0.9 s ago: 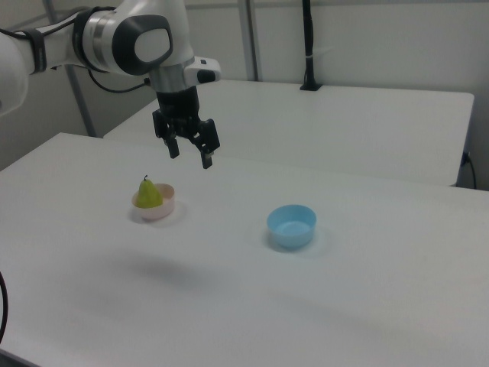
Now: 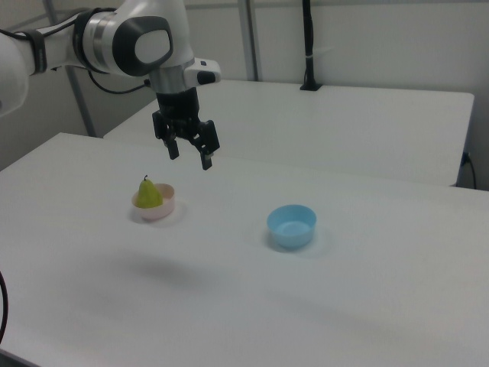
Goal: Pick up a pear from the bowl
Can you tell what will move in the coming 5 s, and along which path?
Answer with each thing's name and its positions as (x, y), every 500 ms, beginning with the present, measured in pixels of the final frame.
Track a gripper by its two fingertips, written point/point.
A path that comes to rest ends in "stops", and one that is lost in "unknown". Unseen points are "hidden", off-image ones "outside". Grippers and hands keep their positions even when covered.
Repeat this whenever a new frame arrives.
green pear: (149, 195) (149, 195) (149, 195) (149, 195) (150, 195) (153, 194) (182, 186) (212, 178) (225, 193) (228, 209) (228, 213)
gripper: (207, 168)/(177, 159) (182, 165)/(151, 159) (170, 176)/(141, 173) (163, 188)/(136, 186) (162, 197)/(139, 195) (160, 194)/(143, 192) (162, 152)/(145, 150) (226, 161)/(208, 158) (234, 196)/(216, 193) (238, 206)/(216, 203) (229, 172)/(199, 168)

